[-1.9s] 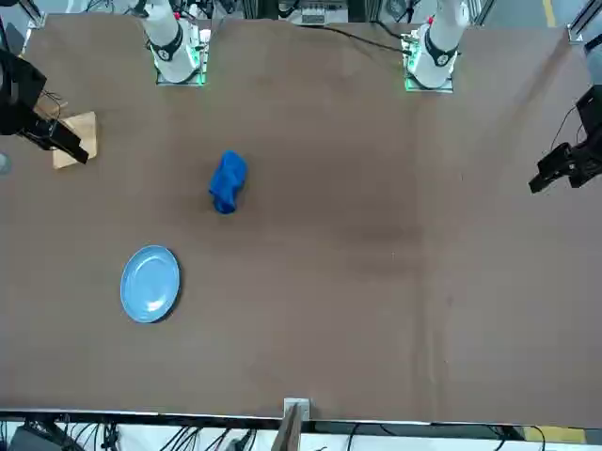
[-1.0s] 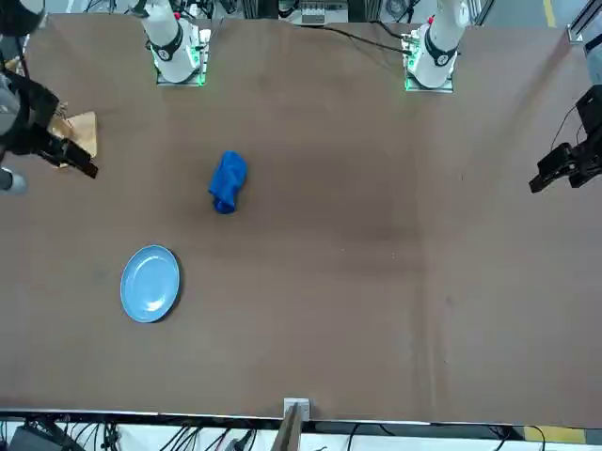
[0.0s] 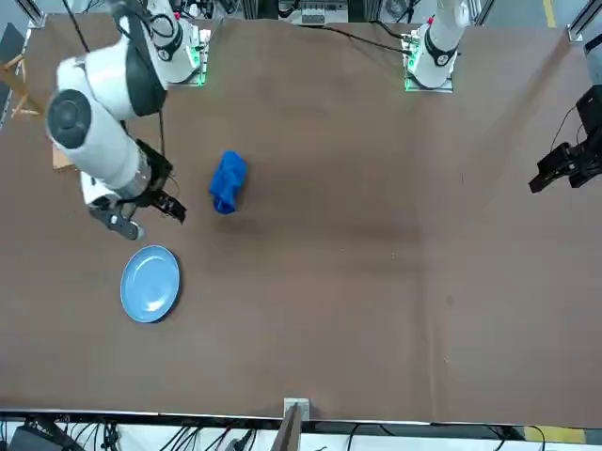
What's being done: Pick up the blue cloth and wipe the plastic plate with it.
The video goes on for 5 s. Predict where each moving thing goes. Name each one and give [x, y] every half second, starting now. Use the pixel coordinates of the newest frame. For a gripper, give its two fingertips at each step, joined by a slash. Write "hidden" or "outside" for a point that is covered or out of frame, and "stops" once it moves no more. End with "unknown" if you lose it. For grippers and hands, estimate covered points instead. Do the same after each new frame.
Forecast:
blue cloth: [228, 181] [228, 181] [228, 181] [228, 181] [228, 181] [228, 182] [228, 183] [227, 184] [226, 187] [224, 191] [215, 200]
left gripper: [182, 223]/[185, 211] [210, 220]/[214, 209] [224, 210]/[230, 197] [236, 197]/[243, 183] [238, 188]/[246, 175] [237, 190]/[245, 177] [238, 191]/[244, 180] [239, 189]/[242, 183] [237, 191]/[241, 185] [235, 194]/[238, 188] [226, 203]/[229, 196]

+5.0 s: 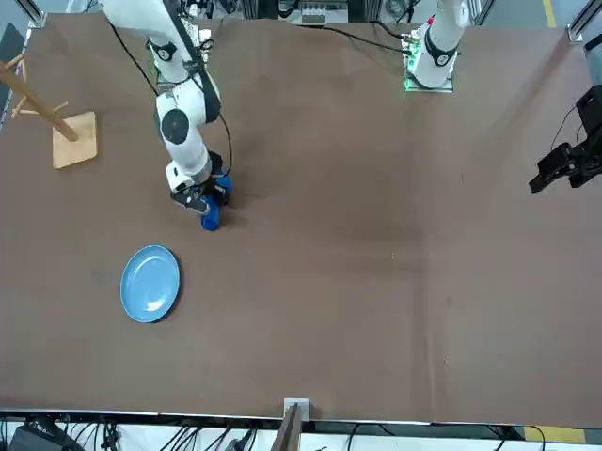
blue cloth: [215, 200] [194, 213] [166, 225] [145, 239] [121, 259] [125, 266] [127, 275] [128, 278] [132, 279] [135, 280] [140, 282]
left gripper: [226, 203]/[229, 196] [204, 216]/[207, 210] [177, 225]/[179, 218] [157, 236]/[159, 229] [134, 257]/[136, 251] [138, 263]/[139, 256] [139, 270]/[139, 264] [138, 276]/[138, 269] [142, 277]/[143, 270] [148, 278]/[149, 271] [153, 279]/[154, 272]

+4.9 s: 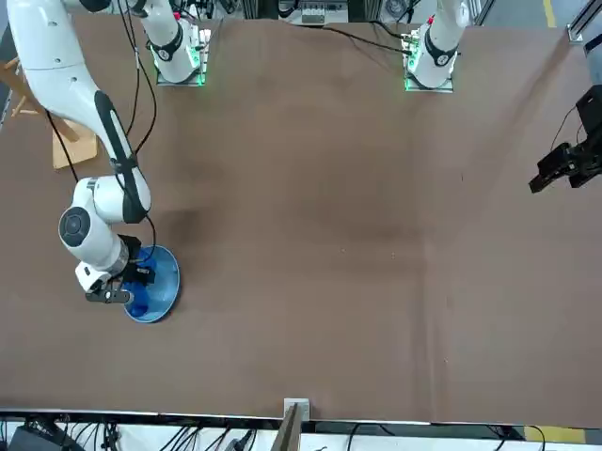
blue cloth: [140, 282] [140, 282] [153, 277] [167, 272] [165, 282] [156, 292] [144, 291] [140, 282] [151, 276] [165, 272] [156, 284]
left gripper: [153, 279]/[154, 272] [153, 279]/[154, 272] [167, 274]/[168, 267] [181, 269]/[182, 262] [178, 280]/[179, 273] [168, 287]/[169, 280] [155, 287]/[156, 280] [152, 280]/[153, 274] [162, 274]/[163, 268] [177, 270]/[178, 263] [168, 285]/[169, 278]

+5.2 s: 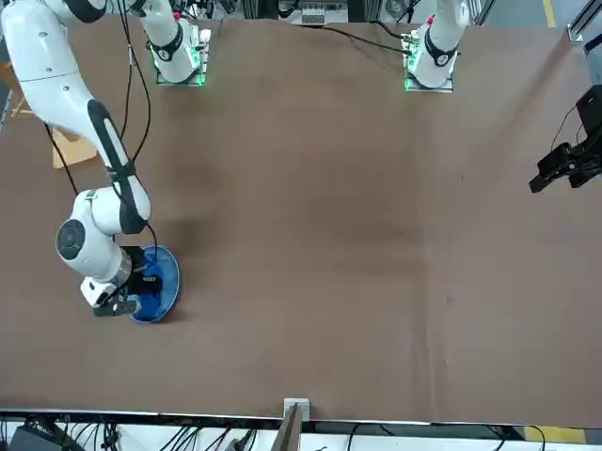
blue cloth: [149, 288] [134, 283] [145, 268] [159, 266] [159, 273] [150, 273] [142, 273] [156, 266] [165, 272] [153, 282] [136, 285]
left gripper: [161, 288]/[162, 281] [144, 280]/[145, 273] [156, 266]/[156, 259] [171, 267]/[171, 260] [170, 274]/[170, 268] [162, 275]/[162, 268] [154, 275]/[154, 269] [168, 270]/[168, 263] [176, 276]/[176, 269] [163, 287]/[164, 280] [147, 288]/[147, 281]

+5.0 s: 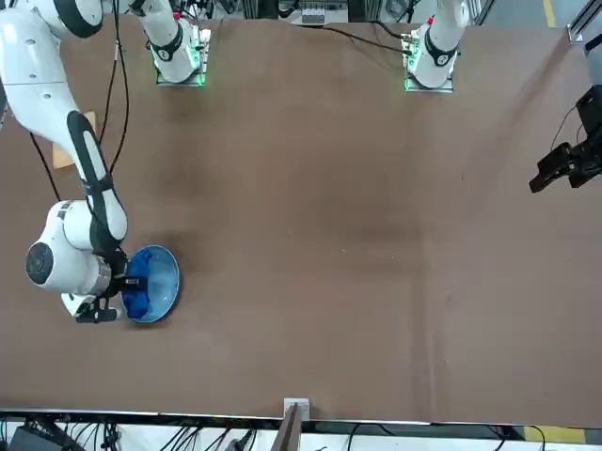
blue cloth: [136, 285] [140, 276] [163, 272] [161, 283] [150, 285] [140, 279] [138, 273] [132, 265] [126, 246] [150, 229] [173, 211]
left gripper: [147, 288]/[147, 281] [150, 277]/[150, 271] [172, 278]/[172, 272] [171, 289]/[172, 283] [161, 291]/[161, 284] [150, 282]/[150, 275] [145, 274]/[145, 267] [140, 265]/[140, 258] [136, 246]/[136, 238] [160, 232]/[160, 225] [184, 219]/[185, 211]

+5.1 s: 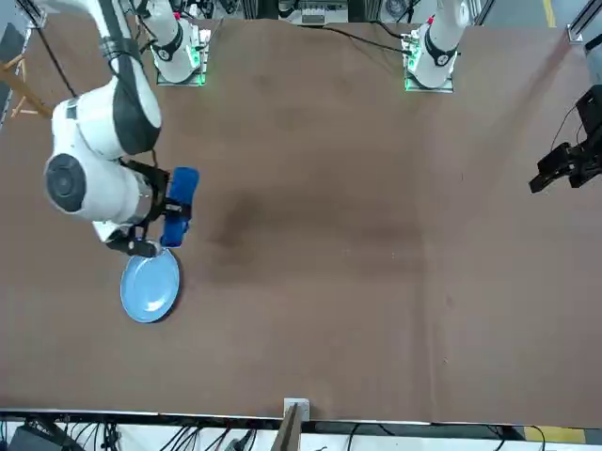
blue cloth: [179, 207] [200, 191] [213, 179] [221, 173] [223, 179] [225, 184] [227, 199] stops
left gripper: [190, 215]/[191, 208] [210, 197]/[211, 190] [224, 184]/[225, 177] [233, 176]/[234, 170] [234, 182]/[235, 175] [236, 187]/[237, 180] [233, 204]/[236, 194] [215, 218]/[218, 208] [179, 227]/[182, 216] [141, 218]/[144, 208] [103, 210]/[105, 200]

